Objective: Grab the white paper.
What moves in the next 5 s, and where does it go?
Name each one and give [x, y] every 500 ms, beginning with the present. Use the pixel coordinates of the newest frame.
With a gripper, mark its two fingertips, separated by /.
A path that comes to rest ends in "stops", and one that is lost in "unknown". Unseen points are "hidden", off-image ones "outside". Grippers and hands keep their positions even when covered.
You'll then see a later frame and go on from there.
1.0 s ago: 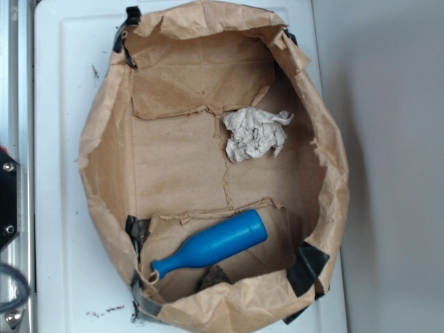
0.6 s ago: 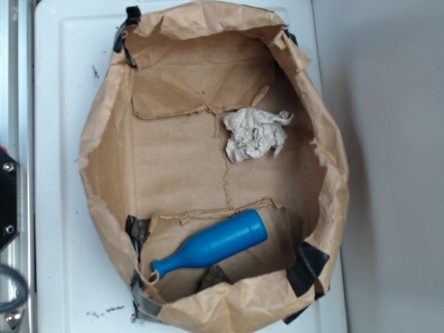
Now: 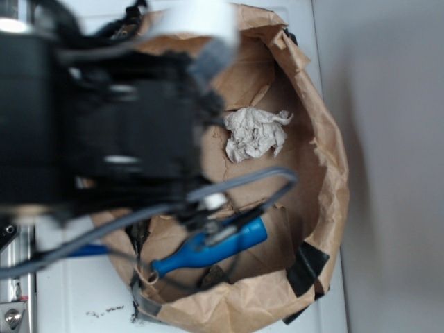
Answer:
black robot gripper: [216, 203]/[212, 118] [240, 194]/[238, 115] [241, 170]/[243, 94] [246, 187]/[246, 111] [250, 204]/[248, 128] [250, 208]/[248, 136] [250, 212]/[248, 143] [239, 204]/[239, 134] [237, 148]/[237, 73] [279, 160]/[276, 87] [279, 161]/[276, 97]

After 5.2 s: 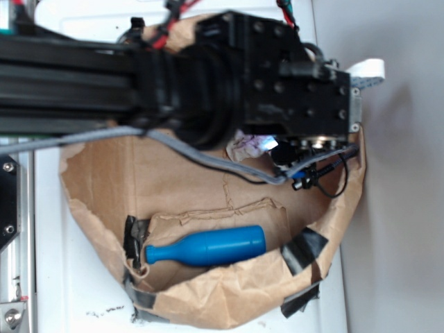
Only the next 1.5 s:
crumpled white paper: [255, 133] [255, 134] [255, 140] [246, 147]
black robot gripper: [279, 161]/[276, 101] [283, 154]/[279, 109] [284, 154]/[279, 118] [237, 168]/[244, 125]

